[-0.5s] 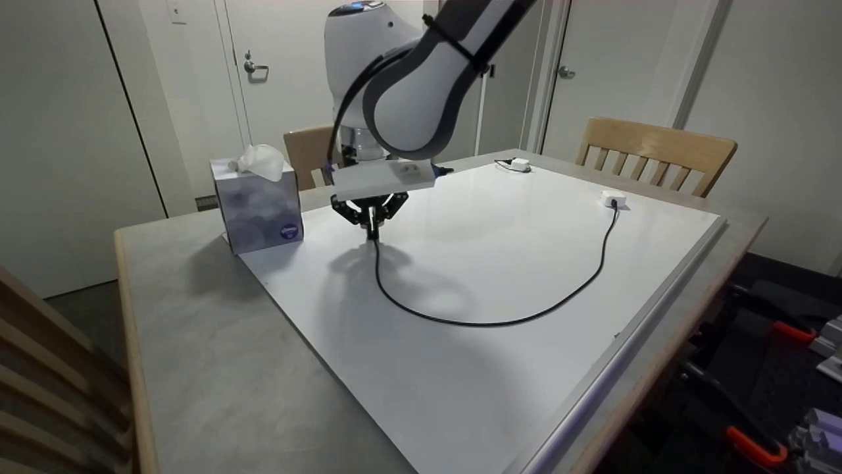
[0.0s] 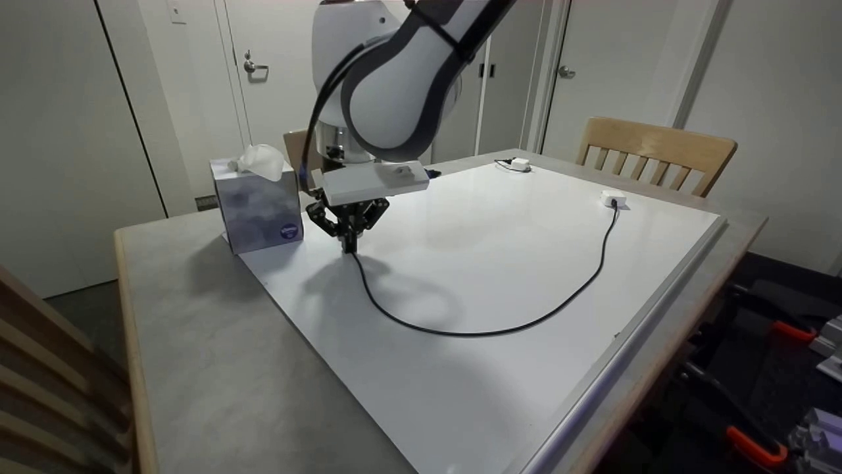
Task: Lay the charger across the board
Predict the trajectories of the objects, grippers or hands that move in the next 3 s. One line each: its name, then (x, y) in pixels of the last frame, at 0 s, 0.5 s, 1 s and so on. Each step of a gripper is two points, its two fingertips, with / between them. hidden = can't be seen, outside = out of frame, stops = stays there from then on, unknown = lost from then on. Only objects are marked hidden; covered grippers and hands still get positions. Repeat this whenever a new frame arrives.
black charger cable: (500, 330) (494, 337) (487, 343) (481, 348) (473, 338) (466, 329) (466, 329)
gripper: (350, 249)/(346, 250) (327, 263)/(324, 265) (306, 275)/(302, 277) (290, 290)/(286, 292) (260, 306)/(257, 309) (232, 316)/(228, 319) (239, 303)/(213, 326)

